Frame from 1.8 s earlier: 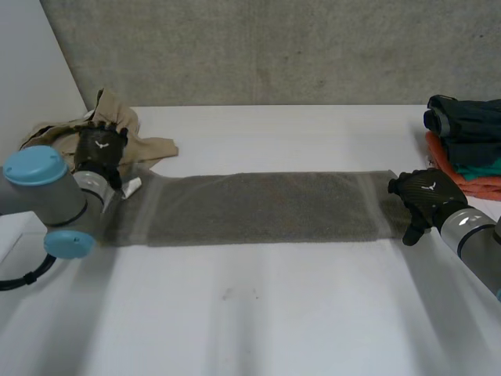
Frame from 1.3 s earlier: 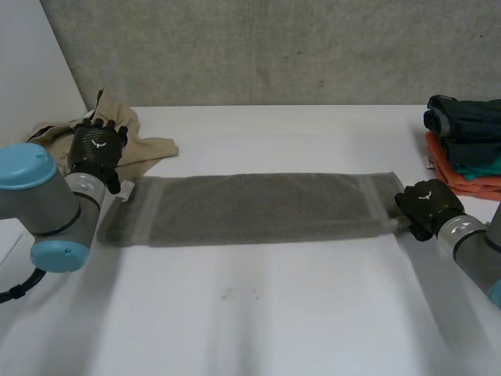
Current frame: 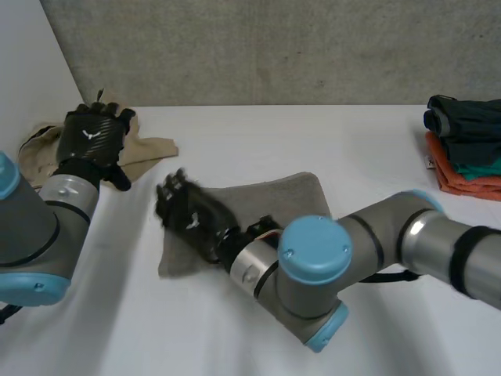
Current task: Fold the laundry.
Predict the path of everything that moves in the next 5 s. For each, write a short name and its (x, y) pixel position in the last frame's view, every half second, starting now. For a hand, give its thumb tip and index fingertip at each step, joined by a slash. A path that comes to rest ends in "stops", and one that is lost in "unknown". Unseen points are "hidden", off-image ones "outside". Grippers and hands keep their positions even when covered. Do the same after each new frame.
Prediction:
grey towel: (244, 225) (249, 225) (243, 229) (240, 234) (232, 236) (229, 236) (226, 232) (221, 222) (279, 151) (379, 40) (460, 86)
left robot hand: (126, 187)/(132, 112) (172, 198)/(186, 124) (169, 195)/(181, 118) (212, 201)/(221, 123) (210, 240)/(220, 170) (200, 211)/(223, 138) (210, 184)/(245, 104) (219, 196)/(262, 114) (217, 193)/(262, 110) (209, 182)/(252, 95) (209, 180)/(252, 94)
right robot hand: (202, 251)/(161, 210) (315, 250)/(295, 218) (265, 240)/(238, 206) (274, 225)/(255, 167) (271, 239)/(253, 176) (266, 236)/(241, 172) (258, 232)/(231, 173) (236, 242)/(213, 199) (291, 174)/(269, 140) (398, 55)/(374, 23) outside

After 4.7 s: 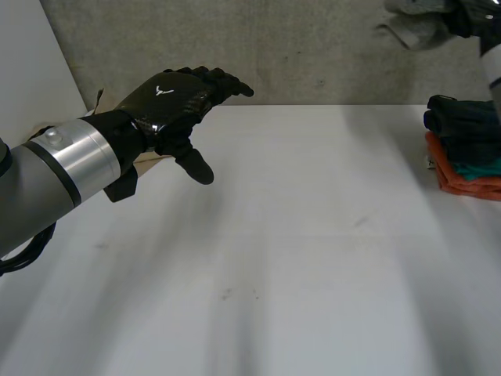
grey towel: (431, 16) (468, 111) (463, 114) stops
left robot hand: (207, 179)/(250, 92) (210, 180)/(252, 95) (201, 178)/(238, 95) (149, 160)/(170, 85) (97, 142)/(102, 76) (89, 144)/(95, 89) (92, 152)/(104, 107) (92, 158)/(108, 121) (88, 165)/(104, 128) (109, 166)/(125, 131) (165, 159)/(181, 128)
right robot hand: (454, 28)/(432, 0) outside outside outside (322, 240)/(297, 164) (326, 246)/(301, 173) (332, 254)/(307, 184) (337, 258)/(311, 189) (340, 255)/(315, 187) (344, 252)/(319, 184) (348, 250)/(324, 182)

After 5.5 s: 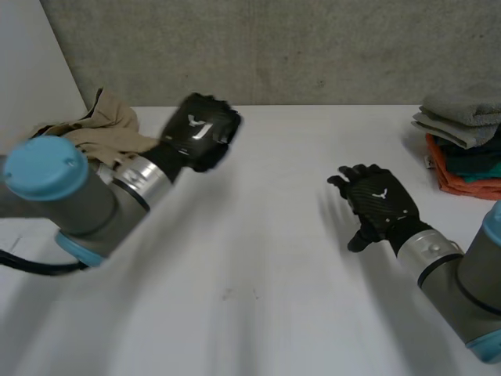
khaki shorts: (93, 146) (93, 146) (93, 145) (188, 171) (291, 230) (291, 230) (242, 171) (233, 158) (265, 196) (265, 194) (253, 182)
left robot hand: (221, 153)/(236, 125) (125, 165)/(135, 129) (101, 160)/(111, 138) (212, 154)/(231, 124) (247, 183)/(276, 111) (200, 222)/(209, 159) (220, 113)/(227, 73) (249, 83)/(258, 30) (231, 186)/(245, 110) (186, 230)/(195, 189) (173, 168)/(179, 139)
right robot hand: (352, 248)/(330, 180) (357, 244)/(337, 177) (359, 247)/(338, 181) (369, 228)/(350, 161) (395, 217)/(378, 149) (381, 241)/(359, 172) (382, 240)/(360, 171) (388, 233)/(368, 163) (366, 255)/(343, 187) (329, 273)/(306, 224) (346, 203)/(329, 169)

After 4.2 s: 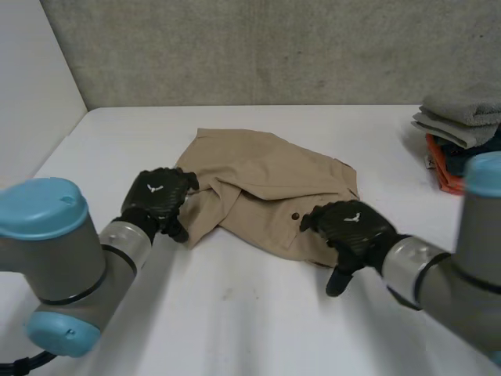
khaki shorts: (265, 196) (265, 192) (238, 171) (238, 186) (263, 218) (264, 214) (260, 205) (254, 207) (250, 207) (246, 207) (246, 207)
left robot hand: (183, 238)/(195, 184) (188, 223)/(194, 193) (154, 104)/(161, 73) (139, 71)/(149, 36) (190, 173)/(197, 113) (209, 201)/(221, 152) (198, 143)/(207, 98) (181, 153)/(196, 89) (171, 210)/(184, 144) (166, 263)/(178, 200) (168, 293)/(186, 245)
right robot hand: (332, 292)/(303, 226) (327, 256)/(309, 222) (370, 144)/(351, 106) (380, 82)/(368, 35) (344, 156)/(332, 90) (347, 201)/(330, 135) (347, 220)/(327, 154) (349, 239)/(324, 177) (351, 243)/(324, 199) (352, 243)/(329, 212) (353, 233)/(339, 205)

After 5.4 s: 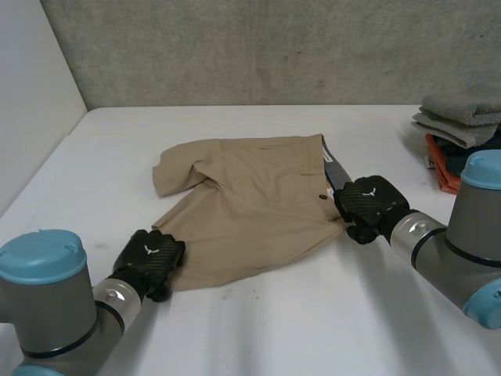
khaki shorts: (245, 208) (258, 214) (272, 228) (283, 240) (283, 243) (282, 226) (274, 147) (254, 98) (262, 210) (274, 211) (286, 212)
left robot hand: (164, 295)/(180, 258) (144, 280)/(165, 235) (166, 262)/(186, 224) (182, 250)/(200, 217) (174, 256)/(193, 220) (172, 221)/(189, 187) (154, 93)/(165, 55) (139, 87)/(148, 43) (146, 289)/(170, 248) (170, 238)/(191, 189) (193, 187)/(213, 131)
right robot hand: (352, 234)/(340, 207) (381, 255)/(352, 222) (390, 265)/(358, 228) (393, 277)/(356, 237) (373, 299)/(330, 251) (375, 274)/(338, 228) (369, 114)/(346, 78) (352, 100)/(333, 60) (368, 259)/(340, 226) (369, 221)/(348, 174) (371, 182)/(356, 123)

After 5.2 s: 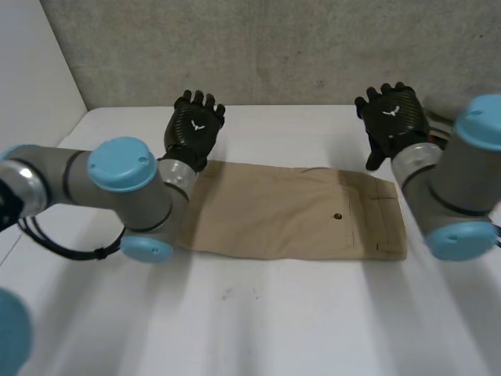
khaki shorts: (291, 212) (292, 212) (292, 213) (284, 213) (272, 221) (260, 229) (257, 228) (254, 227) (253, 224) (253, 217) (252, 211)
left robot hand: (202, 166)/(222, 108) (197, 224)/(219, 152) (195, 221)/(217, 147) (187, 214)/(206, 140) (205, 232)/(223, 165) (223, 249)/(241, 190) (229, 236)/(264, 168) (235, 224)/(287, 147) (238, 216)/(300, 134) stops
right robot hand: (371, 167)/(359, 102) (390, 251)/(375, 201) (386, 228)/(370, 198) (305, 196)/(272, 161) (298, 219)/(273, 175) (291, 242)/(275, 189) (285, 253)/(265, 195) (279, 264)/(255, 202) (275, 266)/(250, 204) (272, 249)/(249, 198) (268, 234)/(247, 194)

